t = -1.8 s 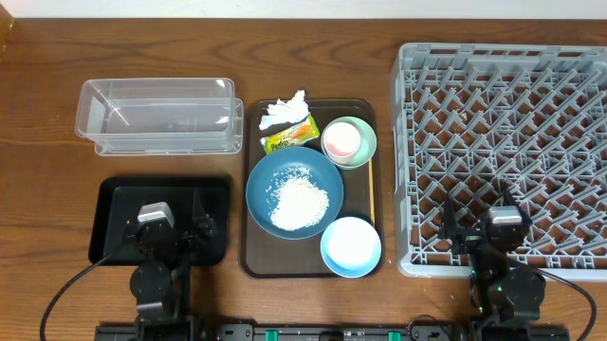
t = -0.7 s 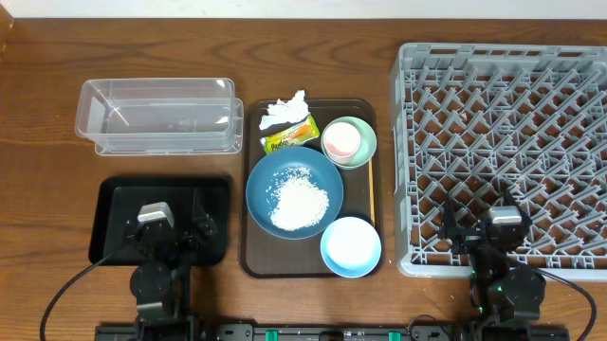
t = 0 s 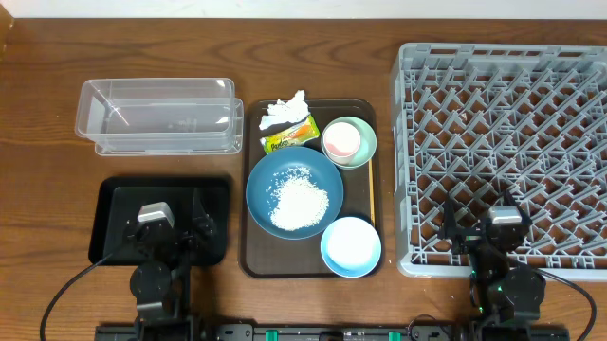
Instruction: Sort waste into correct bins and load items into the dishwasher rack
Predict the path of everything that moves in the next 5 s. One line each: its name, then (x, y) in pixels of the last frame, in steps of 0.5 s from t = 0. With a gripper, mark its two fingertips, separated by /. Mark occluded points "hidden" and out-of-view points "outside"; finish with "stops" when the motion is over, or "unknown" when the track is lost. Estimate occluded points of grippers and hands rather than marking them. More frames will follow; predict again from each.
robot's left gripper: (148, 204)/(198, 194) (148, 204)/(198, 194) (148, 204)/(198, 194) (148, 204)/(198, 194) (148, 204)/(198, 194) (181, 196)/(227, 199) (234, 199)/(259, 227) (236, 171)/(262, 193) (194, 159)/(238, 158) (183, 162)/(230, 161) (184, 164)/(231, 163)

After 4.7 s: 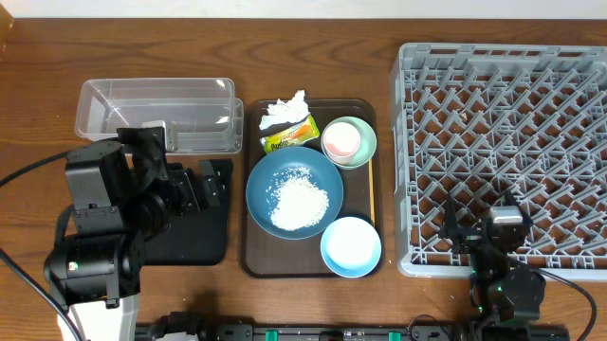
robot's left gripper: (184, 163)/(231, 162) (184, 165)/(231, 164) (195, 165)/(240, 166) (233, 168)/(285, 182) (267, 181)/(315, 195) (300, 190)/(346, 200) (313, 182)/(367, 193) (330, 184)/(371, 192) (330, 193)/(364, 197) (330, 201)/(357, 203) (331, 207)/(358, 209)

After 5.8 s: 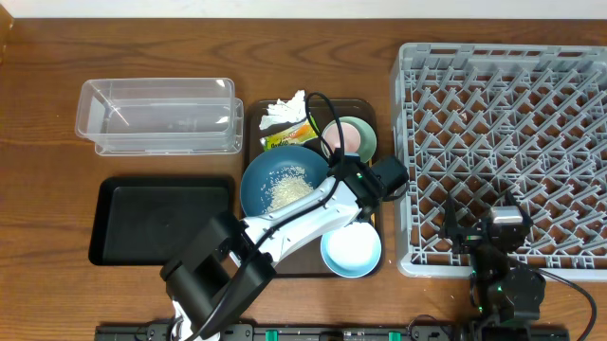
dark blue plate: (287, 191) (287, 192) (287, 193) (260, 178) (230, 176) (200, 191) (188, 195) (187, 196) (186, 196) (176, 187) (181, 189)
pile of white rice: (292, 199) (291, 198) (289, 197) hidden hidden (199, 210) (185, 217) (182, 225) (178, 232) stops
robot's left gripper: (343, 205)/(346, 206) (343, 204)/(344, 204) (340, 196)/(341, 196) (311, 180)/(312, 180) (265, 163)/(266, 163) (229, 156)/(230, 156) (198, 165)/(199, 164) (168, 164)/(168, 163) (163, 173)/(163, 173) (149, 169)/(149, 168) (142, 170)/(142, 169)

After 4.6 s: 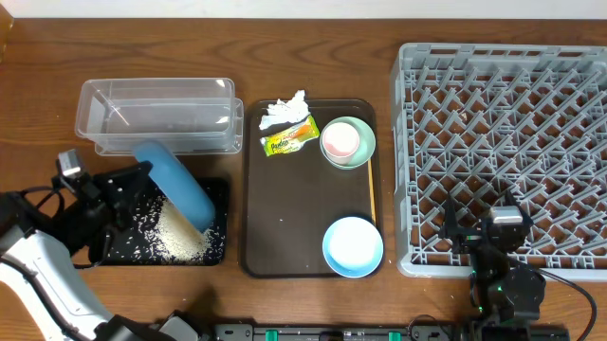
dark blue plate: (175, 186) (183, 190) (191, 194) (201, 202) (211, 210) (252, 206) (283, 199) (288, 197) stops
robot's left gripper: (145, 169)/(145, 168) (141, 170)/(140, 170) (163, 180)/(162, 180) (224, 225)/(225, 225) (208, 201)/(209, 201) (282, 186)/(283, 186) (331, 191)/(333, 191) (327, 183)/(328, 183) (316, 194)/(328, 195) (325, 211)/(351, 214) (323, 225)/(362, 238)

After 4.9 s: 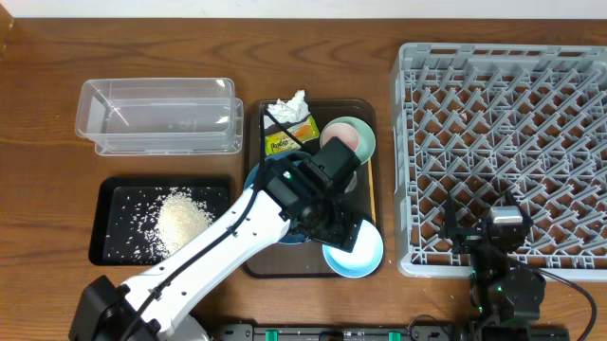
robot's left gripper: (326, 228)/(364, 241) (230, 184)/(273, 177) (95, 213)/(135, 173) stops
robot's right gripper: (448, 194)/(502, 191) (448, 194)/(502, 191) (448, 194)/(502, 191) (429, 198)/(477, 188) (454, 190)/(428, 198) (505, 159)/(497, 169) (371, 122)/(424, 124) (265, 209)/(305, 180) (258, 248)/(281, 223) (261, 244)/(272, 232) (259, 233)/(259, 233)

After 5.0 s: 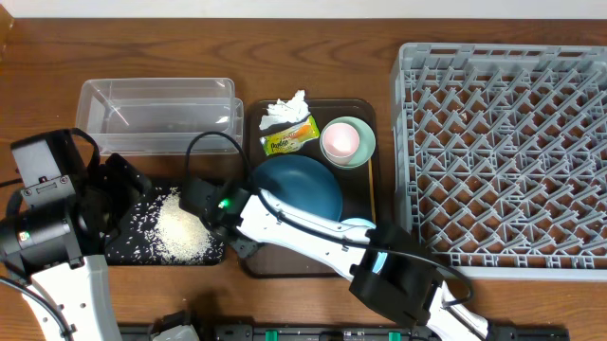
dark blue plate: (294, 199) (384, 117) (473, 50) (524, 47) (550, 68) (564, 87) (572, 97) (585, 116) (582, 128) (579, 141) (579, 143)
robot's right gripper: (259, 233)/(259, 233) (247, 178)/(247, 178) (456, 44)/(456, 44) (501, 44)/(501, 44) (536, 71)/(536, 71) (562, 87)/(562, 87) (576, 97)/(576, 97) (583, 134)/(584, 138) outside (451, 131)/(472, 135) (334, 225)/(358, 217)

